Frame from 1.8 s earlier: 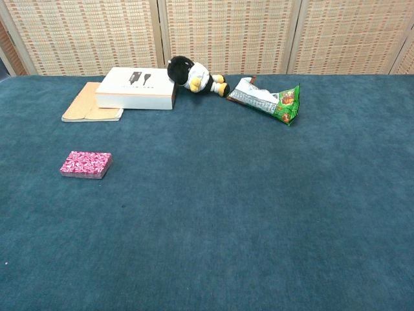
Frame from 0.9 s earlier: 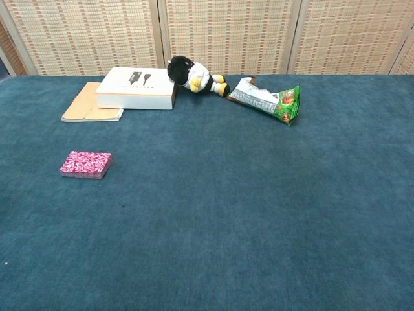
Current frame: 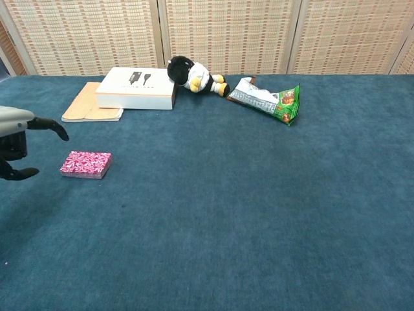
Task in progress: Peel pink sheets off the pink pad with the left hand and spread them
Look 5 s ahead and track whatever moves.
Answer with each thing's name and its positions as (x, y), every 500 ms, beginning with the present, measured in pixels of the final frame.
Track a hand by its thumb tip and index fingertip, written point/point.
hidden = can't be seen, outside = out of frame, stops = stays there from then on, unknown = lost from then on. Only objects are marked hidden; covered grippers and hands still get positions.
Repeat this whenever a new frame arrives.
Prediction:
pink patterned sheet: (86, 162) (86, 162) (86, 162) (86, 162) (86, 163) (89, 164) (89, 165) (89, 164) (82, 161) (49, 156) (18, 165)
left robot hand: (38, 170)/(67, 139) (71, 172)/(85, 137) (87, 178)/(96, 144) (84, 177)/(92, 149) (82, 177)/(88, 154) (85, 177)/(92, 155) (87, 178)/(95, 151) (88, 177)/(95, 153) (81, 175)/(88, 151) (47, 169)/(56, 145) (16, 177)/(28, 151)

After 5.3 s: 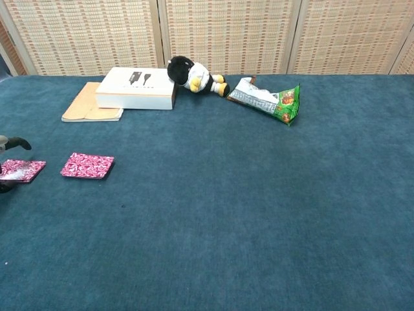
pink patterned sheet: (88, 165) (88, 165) (88, 165) (88, 165) (90, 166) (87, 165) (53, 167) (9, 182) (3, 195) (3, 199) (3, 199)
left robot hand: (16, 183)/(30, 149) (53, 181)/(69, 143) (87, 181)/(102, 148) (87, 179)/(99, 153) (88, 179)/(100, 156) (86, 177)/(97, 155) (52, 182)/(65, 157) (11, 192)/(27, 167) outside outside outside

